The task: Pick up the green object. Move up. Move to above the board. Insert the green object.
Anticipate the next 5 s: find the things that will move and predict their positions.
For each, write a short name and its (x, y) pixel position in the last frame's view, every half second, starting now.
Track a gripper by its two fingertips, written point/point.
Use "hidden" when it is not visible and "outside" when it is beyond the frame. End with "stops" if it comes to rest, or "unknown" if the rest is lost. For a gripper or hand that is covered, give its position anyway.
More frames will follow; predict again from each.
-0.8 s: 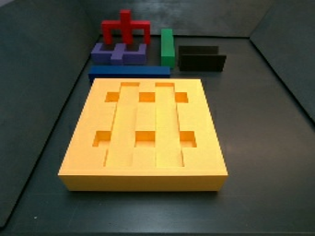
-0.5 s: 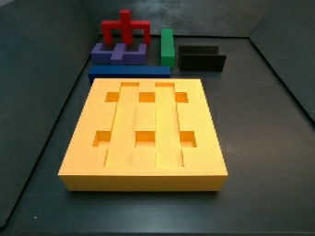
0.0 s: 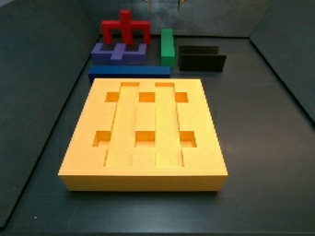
green rectangular block: (168, 47) (168, 47) (168, 47) (168, 47) (168, 47) (168, 47) (167, 46) (167, 47) (167, 34) (168, 25) hidden
robot gripper: (149, 11)/(180, 12) (152, 28)/(182, 29) (154, 38)/(182, 39) (155, 46)/(181, 47) (158, 47)/(177, 48) (160, 48)/(175, 48) (160, 47)/(174, 47) (159, 47)/(174, 47) (160, 34)/(175, 34) (160, 24)/(176, 24) outside

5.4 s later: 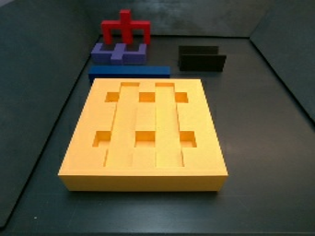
green rectangular block: hidden hidden hidden hidden (132, 2) (124, 44) (121, 77) (120, 100) (119, 113) (120, 119) (124, 122)
robot gripper: outside outside outside outside (117, 4)/(153, 5) (108, 50)/(142, 51) (106, 81)/(138, 82) (106, 101)/(136, 102) (106, 112)/(133, 114) (107, 118)/(135, 119) (110, 121)/(138, 122)

